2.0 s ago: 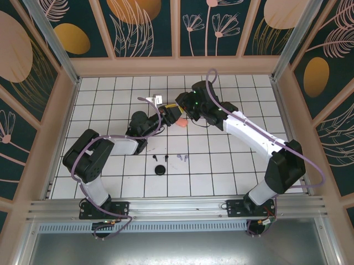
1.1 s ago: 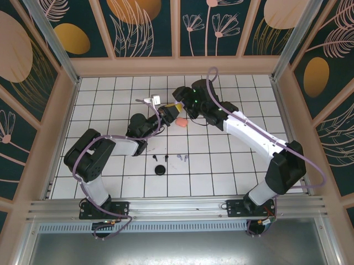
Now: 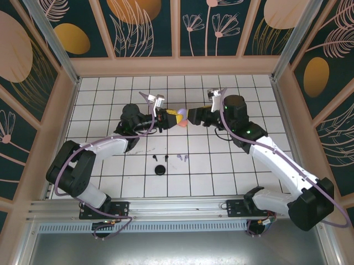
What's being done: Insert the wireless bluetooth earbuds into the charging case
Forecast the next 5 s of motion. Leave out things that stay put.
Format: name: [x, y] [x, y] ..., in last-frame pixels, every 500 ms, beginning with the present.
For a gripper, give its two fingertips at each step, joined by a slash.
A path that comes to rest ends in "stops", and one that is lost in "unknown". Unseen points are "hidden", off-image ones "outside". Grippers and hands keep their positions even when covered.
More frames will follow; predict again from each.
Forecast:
purple charging case: [182, 114] [182, 114] [183, 115] [183, 115] [182, 114] [183, 114] [183, 114] [185, 115] [185, 114] [193, 112] [199, 106]
robot's left gripper: [181, 115]/[182, 116] [182, 115]/[182, 116] [182, 115]/[182, 117] [181, 115]/[182, 117] [181, 115]/[182, 116] [181, 115]/[182, 116] [182, 115]/[182, 117] [184, 116]/[184, 117] [184, 115]/[185, 117] [182, 108]/[186, 114] [182, 99]/[187, 108]
robot's right gripper: [188, 111]/[199, 109] [185, 113]/[195, 111] [195, 111]/[204, 111] [190, 113]/[199, 112] [184, 114]/[193, 112] [190, 112]/[198, 111] [189, 114]/[195, 113] [189, 115]/[193, 114] [190, 114]/[190, 114] [198, 113]/[198, 113] [204, 106]/[204, 106]

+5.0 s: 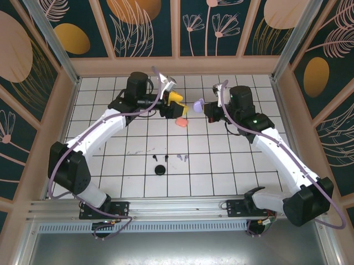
purple charging case: [199, 106] [192, 111] [188, 113] [186, 114] [184, 113] [176, 108] [166, 102] [154, 100] [142, 97] stops
robot's left gripper: [182, 99]/[187, 108] [183, 108]/[186, 116] [183, 113]/[186, 120] [184, 114]/[186, 119] [185, 117]/[185, 118] [179, 115]/[180, 117] [164, 103]/[166, 104] [154, 104]/[156, 106] [144, 99]/[146, 101] stops
robot's right gripper: [204, 106]/[204, 106] [199, 110]/[199, 110] [193, 113]/[193, 113] [191, 114]/[192, 114] [191, 113]/[192, 113] [195, 109]/[206, 105] [191, 144]/[201, 143] [177, 153]/[184, 150] [178, 155]/[184, 152] [178, 157]/[184, 155] [177, 157]/[182, 154]

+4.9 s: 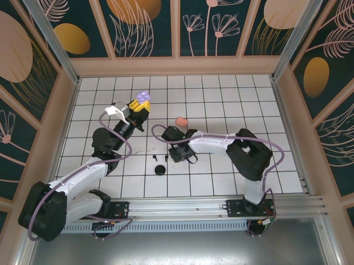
purple charging case: [143, 98] [143, 98] [148, 100] [154, 104] [166, 111] [169, 112] stops
robot's left gripper: [145, 100]/[147, 101] [145, 100]/[147, 101] [147, 101]/[149, 103] [154, 107]/[156, 109] [168, 113]/[170, 116] [171, 114]/[172, 117] stops
robot's right gripper: [177, 157]/[182, 154] [178, 156]/[180, 155] [176, 137]/[179, 136] [181, 99]/[184, 99] [172, 102]/[174, 100] [169, 107]/[171, 106] [167, 109]/[169, 107] [169, 109]/[170, 108] [170, 109]/[172, 108] [169, 109]/[171, 108] [168, 112]/[169, 112]

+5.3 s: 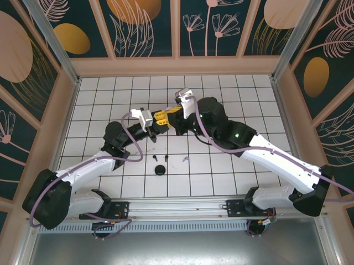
purple charging case: [170, 112] [169, 112] [169, 111] [169, 111] [170, 113] [170, 114] [172, 113] [174, 111] [180, 107] [187, 100] [187, 100]
robot's left gripper: [172, 115]/[173, 118] [172, 114]/[173, 117] [171, 114]/[173, 117] [172, 114]/[173, 117] [172, 115]/[173, 118] [172, 116]/[174, 119] [173, 117]/[175, 120] [175, 115]/[176, 118] [184, 106]/[185, 109] [187, 103]/[188, 106] [187, 102]/[188, 105]
robot's right gripper: [168, 113]/[169, 112] [171, 108]/[172, 108] [169, 111]/[169, 111] [169, 111]/[170, 110] [170, 107]/[171, 107] [171, 107]/[172, 107] [173, 109]/[173, 109] [174, 106]/[175, 106] [182, 100]/[182, 100] [190, 95]/[191, 95] [187, 100]/[187, 100]

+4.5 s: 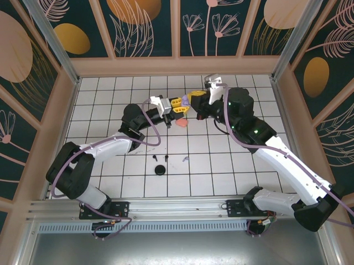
robot's left gripper: [187, 103]/[188, 106] [187, 102]/[188, 105] [187, 102]/[188, 105] [188, 102]/[189, 105] [188, 102]/[189, 105] [188, 102]/[189, 105] [189, 101]/[190, 104] [189, 101]/[190, 104] [189, 97]/[190, 99] [188, 95]/[189, 98] [189, 103]/[190, 106]
robot's right gripper: [191, 95]/[191, 95] [186, 100]/[187, 100] [188, 99]/[189, 99] [188, 98]/[188, 97] [188, 95]/[189, 95] [188, 95]/[188, 95] [188, 96]/[189, 95] [189, 96]/[189, 96] [187, 101]/[187, 101] [186, 97]/[186, 97] [189, 83]/[189, 83]

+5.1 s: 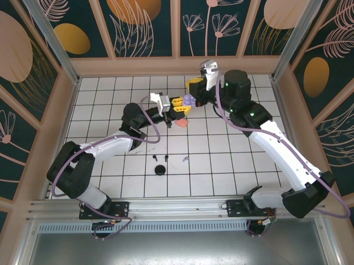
purple charging case: [189, 100] [184, 93] [174, 91] [165, 91] [164, 97] [167, 99] stops
robot's left gripper: [189, 103]/[190, 106] [185, 96]/[187, 99] [174, 89]/[176, 91] [166, 96]/[168, 97] [166, 99]/[168, 101] [168, 101]/[170, 103] stops
robot's right gripper: [189, 83]/[189, 83] [193, 88]/[193, 88] [198, 116]/[198, 116] [205, 142]/[205, 142] [208, 156]/[208, 156] [203, 157]/[205, 157] [202, 157]/[205, 157] [200, 154]/[205, 154] stops

